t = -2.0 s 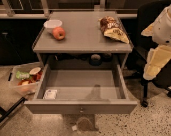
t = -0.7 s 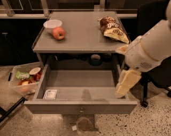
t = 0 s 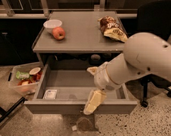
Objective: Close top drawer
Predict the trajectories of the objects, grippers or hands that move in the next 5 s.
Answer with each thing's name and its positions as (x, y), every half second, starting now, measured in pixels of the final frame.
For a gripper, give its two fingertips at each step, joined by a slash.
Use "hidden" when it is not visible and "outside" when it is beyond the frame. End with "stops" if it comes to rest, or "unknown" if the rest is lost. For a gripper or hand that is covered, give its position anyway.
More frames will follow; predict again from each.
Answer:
gray drawer with metal knob: (81, 85) (81, 85) (81, 85) (81, 85) (81, 85) (81, 85) (81, 85) (81, 85) (81, 84) (82, 80) (82, 76)
white gripper with yellow fingers: (87, 70)/(87, 113) (76, 78)/(77, 121) (73, 81)/(73, 123) (69, 85)/(68, 125) (66, 87)/(63, 123) (63, 85)/(59, 118) (62, 83)/(56, 114) (60, 80)/(55, 108) (57, 82)/(54, 105) (56, 86)/(54, 98) (56, 84)/(55, 90)

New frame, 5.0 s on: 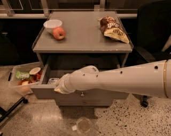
gray drawer with metal knob: (82, 76) (82, 75) (82, 74) (82, 74) (82, 73) (82, 73) (82, 72) (82, 69) (83, 66) stops
white gripper with yellow fingers: (56, 84)/(55, 90) (57, 83)/(55, 89) (58, 81)/(56, 86) (54, 84)/(52, 89) (53, 86)/(51, 90) (54, 85)/(52, 89) (57, 85)/(56, 89) (60, 80)/(60, 97) (64, 74)/(62, 99) (66, 73)/(60, 97) (67, 73)/(57, 96)

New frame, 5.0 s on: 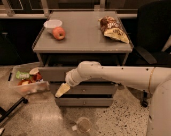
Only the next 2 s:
white gripper with yellow fingers: (67, 73)/(57, 96) (67, 72)/(56, 95) (68, 72)/(57, 94) (68, 71)/(56, 91) (68, 70)/(55, 89)

